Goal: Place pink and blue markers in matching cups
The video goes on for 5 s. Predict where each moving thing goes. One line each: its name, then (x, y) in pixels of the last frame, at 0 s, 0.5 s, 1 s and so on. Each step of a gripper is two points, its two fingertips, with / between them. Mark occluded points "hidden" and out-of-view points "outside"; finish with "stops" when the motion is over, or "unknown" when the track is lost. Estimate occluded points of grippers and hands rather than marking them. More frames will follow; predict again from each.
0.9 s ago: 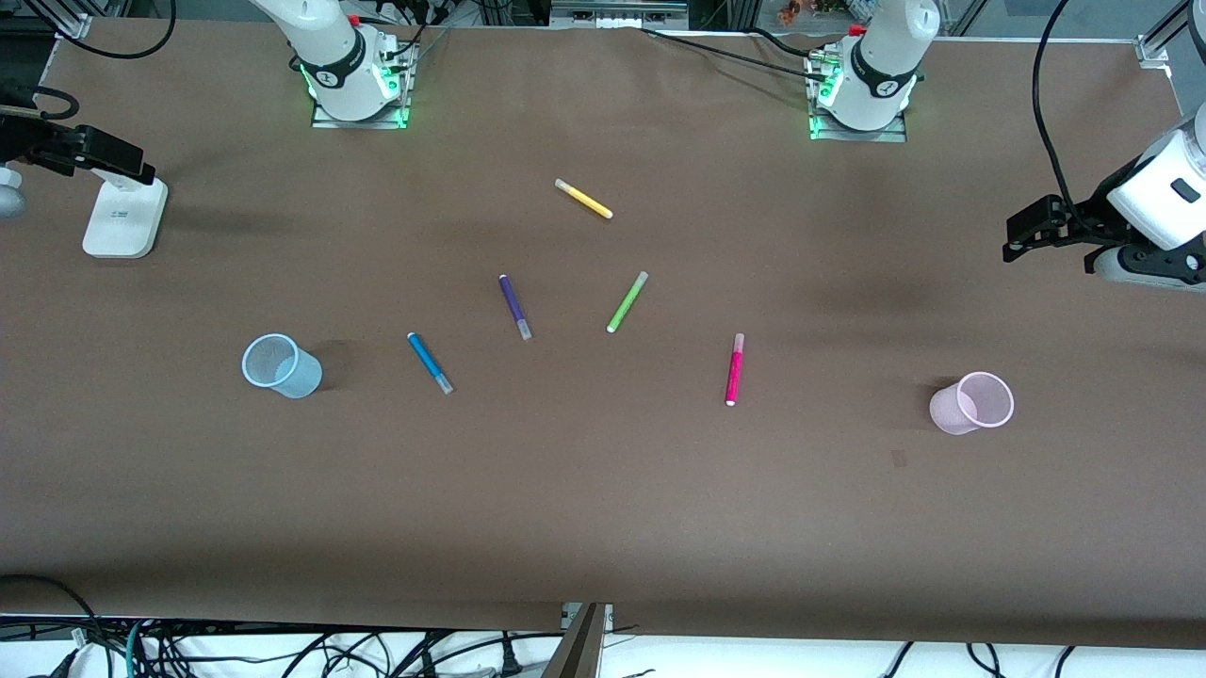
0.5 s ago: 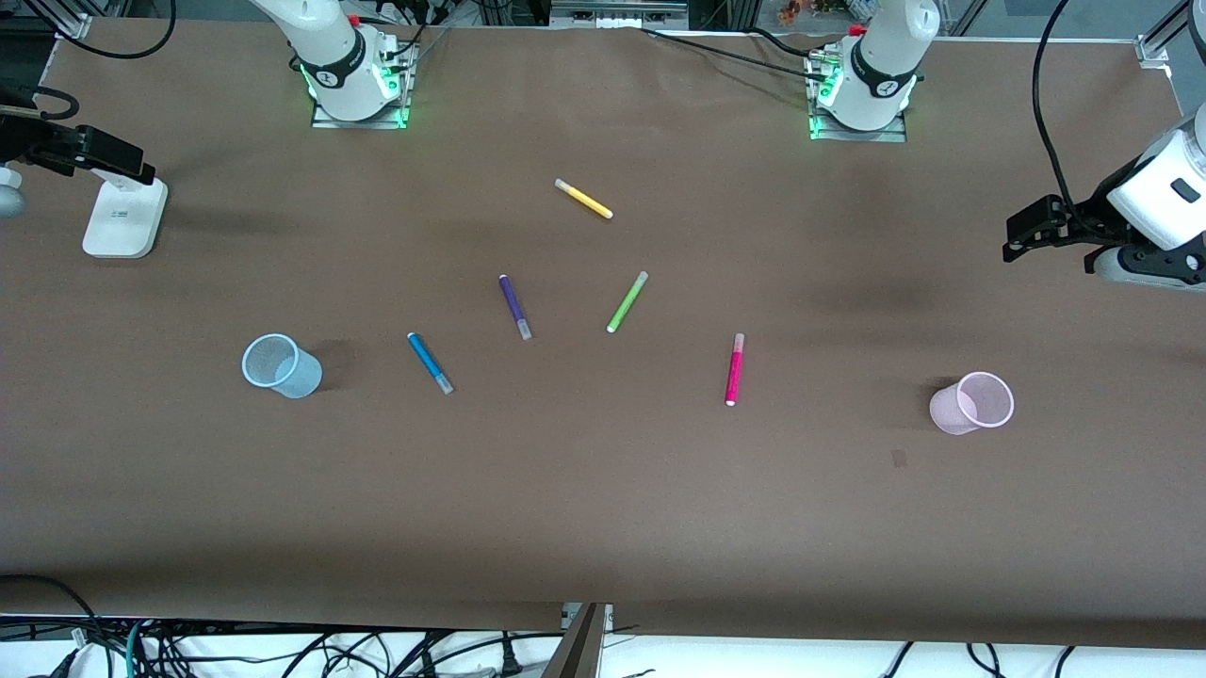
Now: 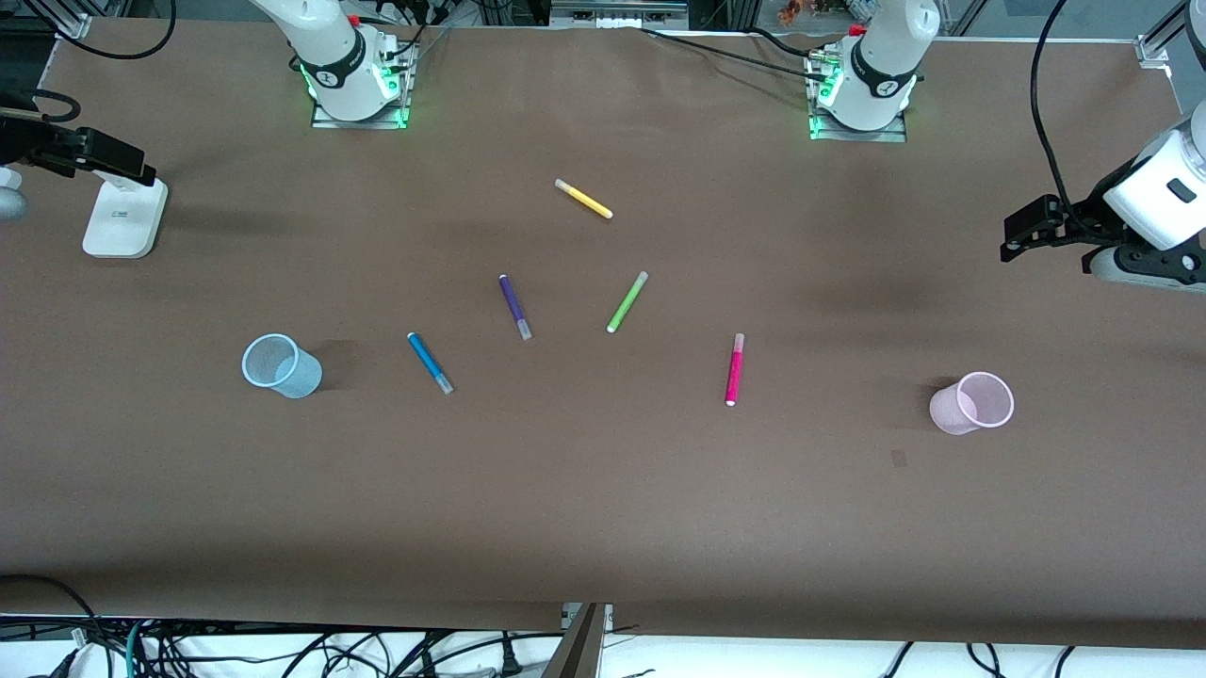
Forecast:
blue marker: (430, 362) (430, 362) (430, 362) (430, 362) (430, 362) hidden hidden hidden hidden hidden (306, 378)
pink marker: (735, 369) (735, 369) (735, 369) (735, 369) (741, 370) (756, 372) (765, 373) hidden hidden hidden hidden
robot's left gripper: (1004, 255)/(1079, 266) (896, 300)/(962, 316) (772, 360)/(825, 370) (727, 360)/(777, 368) (720, 353)/(761, 358) (735, 359)/(743, 360) (815, 343)/(825, 345) (967, 323)/(977, 329) (1071, 358)/(1080, 367) (1032, 380)/(1040, 388) (1026, 383)/(1034, 394)
robot's right gripper: (77, 171)/(149, 179) (123, 212)/(191, 219) (202, 281)/(267, 281) (311, 342)/(369, 329) (369, 376)/(418, 355) (405, 388)/(451, 365) (414, 394)/(459, 371) (431, 387)/(448, 379) (432, 394)/(440, 389) (356, 395)/(363, 388) (312, 382)/(317, 373)

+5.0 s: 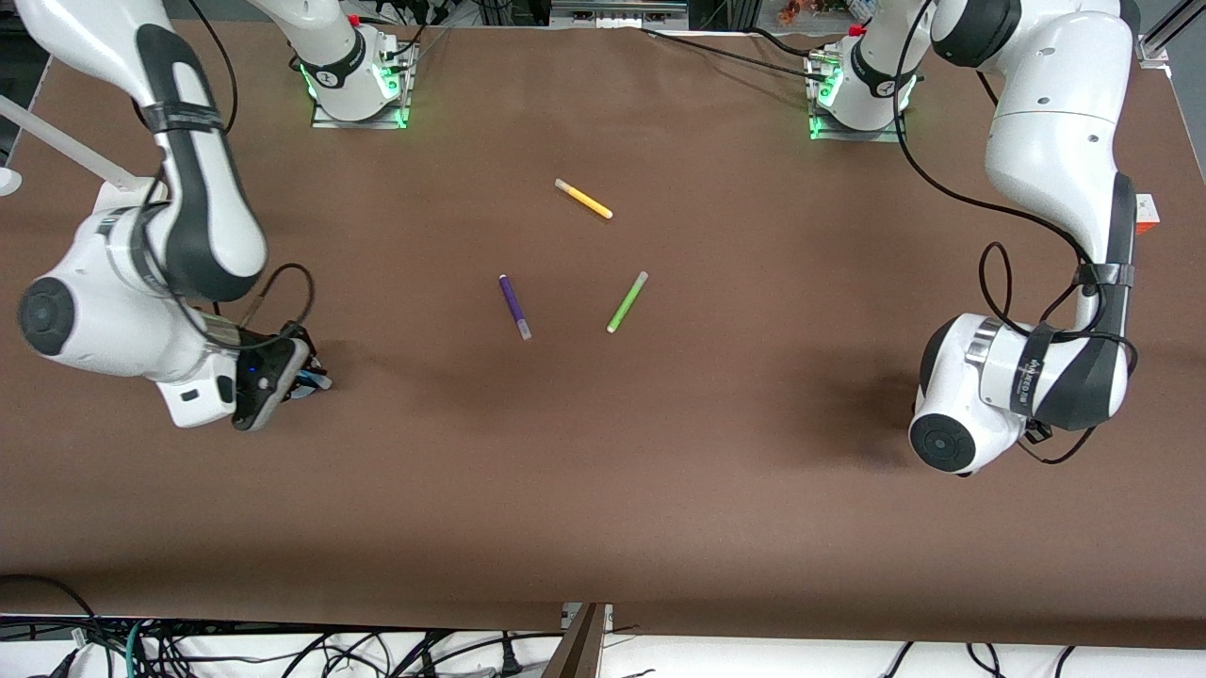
blue marker: (307, 379) (285, 368) (275, 361) (275, 358) (277, 362) stops
robot's left gripper: (1028, 384)/(1036, 394) (1014, 366)/(1048, 408) (969, 346)/(1033, 379) (911, 302)/(983, 318) (928, 288)/(1001, 294) (938, 272)/(1009, 275) (969, 270)/(1041, 278) (968, 268)/(1040, 277) (973, 265)/(1045, 273) (974, 259)/(1046, 270) (983, 251)/(1057, 263)
robot's right gripper: (315, 383)/(320, 374) (293, 376)/(297, 366) (294, 369)/(295, 359) (291, 359)/(292, 349) (284, 372)/(287, 338) (236, 391)/(249, 335) (182, 365)/(208, 319) (133, 293)/(192, 268) (125, 222)/(195, 220) (90, 183)/(166, 183) (76, 178)/(153, 179)

